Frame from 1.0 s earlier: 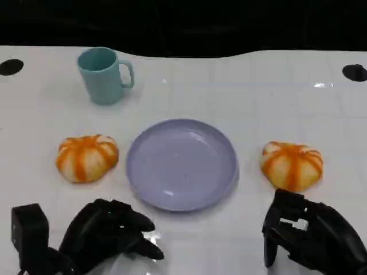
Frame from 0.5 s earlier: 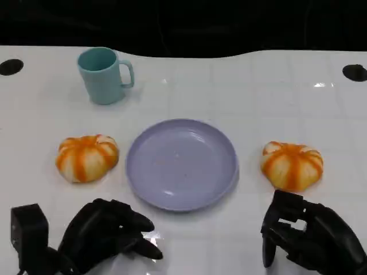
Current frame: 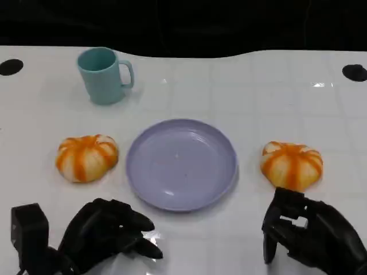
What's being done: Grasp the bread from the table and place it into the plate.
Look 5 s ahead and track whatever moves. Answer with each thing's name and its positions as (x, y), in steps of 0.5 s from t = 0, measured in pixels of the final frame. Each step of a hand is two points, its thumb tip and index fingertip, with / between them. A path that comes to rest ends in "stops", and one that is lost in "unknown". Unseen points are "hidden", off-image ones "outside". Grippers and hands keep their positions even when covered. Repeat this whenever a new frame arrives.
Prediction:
orange striped bread roll: (292, 166) (292, 166) (292, 166) (292, 166) (291, 166) (288, 163) (286, 157) (280, 147) (247, 133) (208, 138) (187, 145)
right robot hand: (264, 227)/(268, 262) (277, 204)/(263, 184) (289, 202)/(270, 145) (289, 201)/(269, 137) (290, 196)/(271, 139) (281, 189)/(267, 140) (274, 182)/(264, 145) (267, 173)/(260, 140) (239, 161)/(227, 129) (203, 166)/(186, 135) (182, 172)/(164, 138)

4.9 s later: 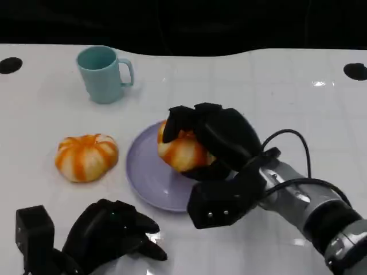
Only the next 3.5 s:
orange striped bread roll: (188, 146) (182, 143) (173, 172) stops
right robot hand: (182, 173)/(165, 141) (182, 169)/(161, 124) (188, 176)/(169, 120) (208, 184)/(191, 146) (233, 203)/(233, 198) (263, 234)/(270, 258) (273, 232)/(276, 263) (275, 231)/(276, 263)

